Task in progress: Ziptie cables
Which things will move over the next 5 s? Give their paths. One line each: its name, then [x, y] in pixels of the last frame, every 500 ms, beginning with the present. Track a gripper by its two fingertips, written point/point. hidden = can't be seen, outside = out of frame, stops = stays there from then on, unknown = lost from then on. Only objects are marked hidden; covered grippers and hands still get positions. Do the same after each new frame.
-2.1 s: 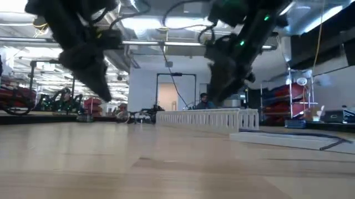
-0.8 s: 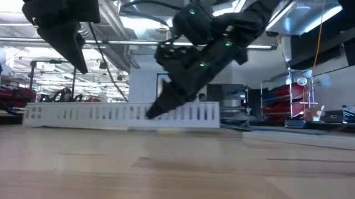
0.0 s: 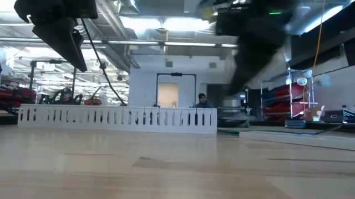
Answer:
left gripper: [84, 71]/[87, 70] [94, 66]/[97, 65] [94, 66]/[97, 64] [95, 66]/[98, 64] [96, 65]/[99, 64] [97, 65]/[99, 64] [97, 65]/[99, 64] [97, 66]/[100, 65] [98, 69]/[101, 67] [99, 72]/[102, 70] [105, 69]/[108, 67]
right gripper: [230, 95]/[227, 93] [280, 130]/[276, 127] [281, 130]/[277, 129] [278, 129]/[273, 128] [270, 126]/[265, 123] [260, 123]/[256, 119] [251, 120]/[246, 116] [248, 121]/[244, 118] [257, 130]/[252, 127] [265, 139]/[260, 136] [276, 127]/[271, 124]

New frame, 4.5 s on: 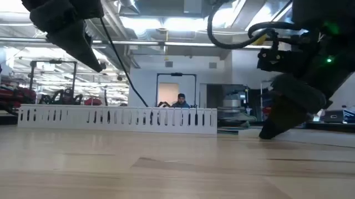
left gripper: [99, 72]/[102, 70] [105, 69]/[108, 67] [112, 67]/[114, 65] [116, 67]/[119, 65] [114, 76]/[116, 74] [114, 76]/[116, 74] [114, 76]/[116, 74] [115, 76]/[118, 74] [119, 74]/[121, 71] stops
right gripper: [265, 139]/[260, 136] [276, 127]/[271, 124] [287, 115]/[283, 113] [294, 111]/[291, 109] [288, 138]/[283, 137] [286, 138]/[280, 136] [282, 133]/[276, 132] [283, 106]/[280, 103] [277, 137]/[272, 132] [270, 141]/[266, 136] [266, 141]/[263, 136]

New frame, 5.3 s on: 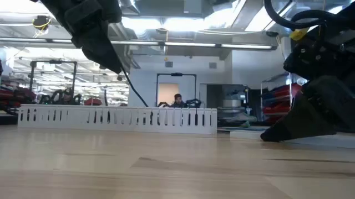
white slotted cable duct: [118, 118] [118, 118] [118, 118] [118, 118] [118, 118] [118, 118] [116, 118] [113, 118] [111, 118] stops
long white duct cover: [294, 138] [293, 137] [293, 136] [292, 135] [290, 122] [287, 104] stops
bundle of colored cables: [263, 132] [263, 132] [263, 132] [263, 132] [263, 132] [263, 132] [261, 132] [257, 132] [253, 132] stops
left gripper: [119, 74]/[121, 71] [135, 51]/[137, 49] [174, 53]/[177, 42] [171, 81]/[174, 76] [172, 97]/[174, 95] [183, 100]/[185, 98] [192, 107]/[194, 105] [189, 103]/[191, 101] [186, 100]/[189, 98] [184, 101]/[186, 98] [182, 108]/[184, 105]
right gripper: [263, 140]/[261, 135] [261, 140]/[259, 135] [261, 140]/[259, 134] [259, 139]/[258, 133] [254, 126]/[252, 120] [242, 105]/[241, 100] [235, 103]/[235, 99] stops

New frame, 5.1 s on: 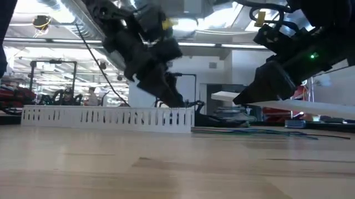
long white duct cover: [286, 104] [281, 103] [276, 107] [272, 114] [272, 117] [272, 119] [272, 119] [270, 118] [273, 114] stops
left gripper: [182, 110]/[184, 106] [184, 117]/[186, 110] [185, 119]/[187, 112] stops
right gripper: [235, 103]/[235, 99] [229, 101]/[229, 96] [220, 104]/[220, 100] [213, 110]/[212, 106] [213, 114]/[213, 110] [213, 116]/[212, 112] [211, 116]/[210, 112] [205, 115]/[205, 110] [216, 114]/[215, 109] [218, 107]/[218, 103] [216, 108]/[215, 104]

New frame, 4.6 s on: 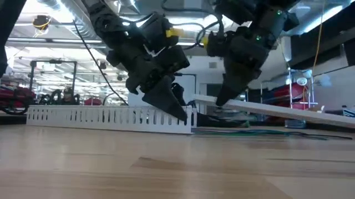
white slotted cable duct: [112, 118] [111, 118] [110, 118] [109, 118] [107, 118] [105, 118] [104, 118] [107, 118] [115, 119] [103, 119] [93, 119]
long white duct cover: [276, 111] [274, 114] [272, 117] [271, 118] [271, 119] stops
left gripper: [186, 120]/[187, 112] [186, 121]/[187, 113] [186, 122]/[187, 113] [185, 119]/[186, 112] [184, 116]/[185, 110] [184, 111]/[185, 106] [177, 101]/[179, 98] [149, 112]/[158, 107] [157, 107]/[166, 106] [160, 109]/[167, 107] [160, 109]/[163, 107]
right gripper: [218, 106]/[217, 101] [216, 109]/[215, 105] [213, 113]/[212, 108] [211, 114]/[210, 110] [209, 116]/[209, 111] [208, 117]/[208, 113] [210, 118]/[210, 114] stops

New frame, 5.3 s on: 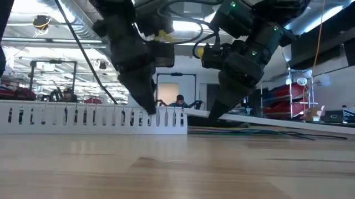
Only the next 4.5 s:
long white duct cover: [271, 122] [271, 122] [270, 121] [267, 119] [263, 118] [258, 118] [254, 116] [254, 119] [254, 119] [251, 111]
left gripper: [153, 114]/[155, 109] [165, 120]/[165, 114] [175, 124]/[172, 117] [173, 121]/[170, 115] [173, 121]/[169, 115] [172, 122]/[168, 116] [171, 123]/[167, 116] [167, 112]/[163, 102] [159, 95]/[160, 91] [151, 103]/[153, 102]
right gripper: [211, 120]/[210, 116] [212, 120]/[211, 116] [211, 119]/[210, 115] [206, 117]/[205, 112] [197, 116]/[196, 112] [186, 117]/[186, 112] [172, 111]/[172, 107] [167, 112]/[167, 108] stops

